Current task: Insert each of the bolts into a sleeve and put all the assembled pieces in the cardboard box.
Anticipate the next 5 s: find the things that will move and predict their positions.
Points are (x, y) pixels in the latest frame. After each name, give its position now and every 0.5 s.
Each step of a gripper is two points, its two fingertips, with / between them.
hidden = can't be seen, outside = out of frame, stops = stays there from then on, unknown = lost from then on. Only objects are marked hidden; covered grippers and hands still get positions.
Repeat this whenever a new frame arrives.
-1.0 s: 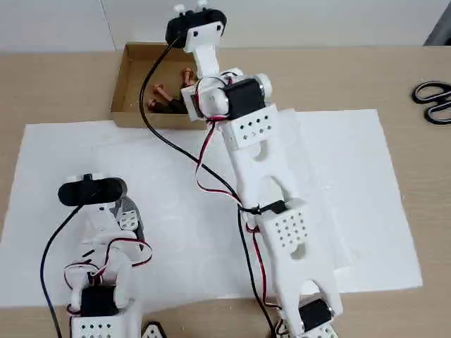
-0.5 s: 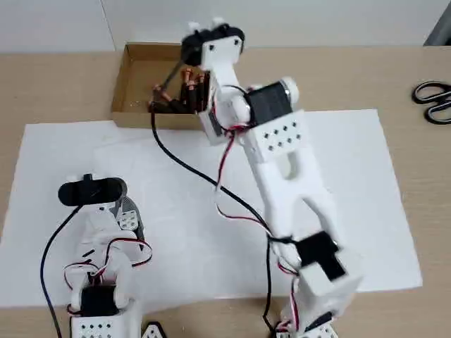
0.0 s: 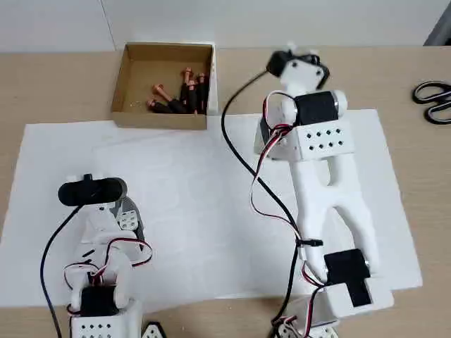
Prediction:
right gripper: (272, 117)/(285, 117) (278, 130)/(290, 131) (289, 162)/(301, 162) (292, 180)/(305, 178) (298, 186)/(309, 185) (301, 189)/(311, 188) stops

